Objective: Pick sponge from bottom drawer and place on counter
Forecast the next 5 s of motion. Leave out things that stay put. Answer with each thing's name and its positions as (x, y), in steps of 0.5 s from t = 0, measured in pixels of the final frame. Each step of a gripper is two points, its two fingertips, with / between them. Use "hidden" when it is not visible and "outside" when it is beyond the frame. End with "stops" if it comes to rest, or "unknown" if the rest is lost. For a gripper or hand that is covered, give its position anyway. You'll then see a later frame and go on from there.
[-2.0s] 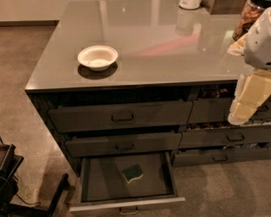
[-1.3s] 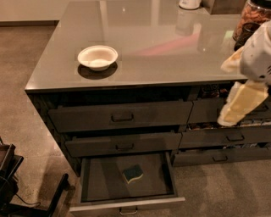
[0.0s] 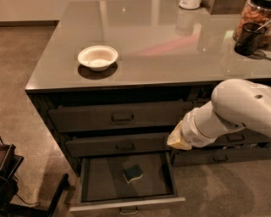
robot gripper: (168, 145)/(168, 142) (166, 147)/(166, 145) (160, 152)/(160, 150) (153, 157)/(152, 155) (145, 163)/(144, 161) (145, 163)/(145, 161) (145, 164)/(145, 161) (148, 160)/(148, 158) (149, 158)/(149, 156) (150, 159)/(150, 157) (152, 160)/(152, 158)

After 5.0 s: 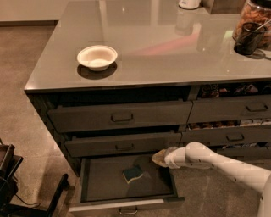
robot gripper: (152, 160)/(152, 158) (153, 160)/(153, 158) (152, 162)/(152, 160) (151, 165)/(151, 163) (149, 168)/(149, 166) (148, 169)/(148, 166) (144, 171)/(144, 169) (141, 176)/(141, 167) (139, 184)/(142, 160) (138, 187)/(142, 157) (136, 186)/(141, 158)

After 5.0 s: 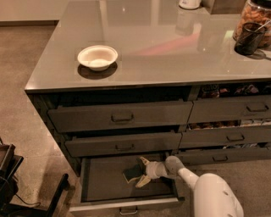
green and yellow sponge: (133, 174) (133, 174) (132, 175) (133, 175) (135, 176) (141, 174) (145, 168) (145, 167) (144, 163) (142, 158) (141, 154)
robot gripper: (136, 186)/(141, 158) (136, 185)/(139, 160) (135, 180)/(137, 164) (136, 179)/(138, 165) (138, 180)/(139, 166) (143, 178)/(145, 163) (147, 173)/(149, 158) (147, 172)/(149, 156) (147, 168)/(149, 152) (144, 162)/(148, 145) (143, 159)/(148, 141)

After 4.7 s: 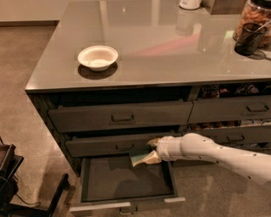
green and yellow sponge: (141, 157) (141, 153) (140, 150) (142, 141) (147, 122) (150, 96) (151, 80) (152, 68) (149, 58) (147, 55) (147, 58)
robot gripper: (144, 161)/(148, 143) (143, 158)/(147, 140) (143, 155)/(147, 136) (144, 147)/(149, 128) (148, 128)/(156, 109) (151, 103)/(161, 82) (151, 87)/(163, 65) (151, 75)/(164, 54) (148, 65)/(161, 46) (146, 61)/(158, 44) (146, 63)/(158, 47)

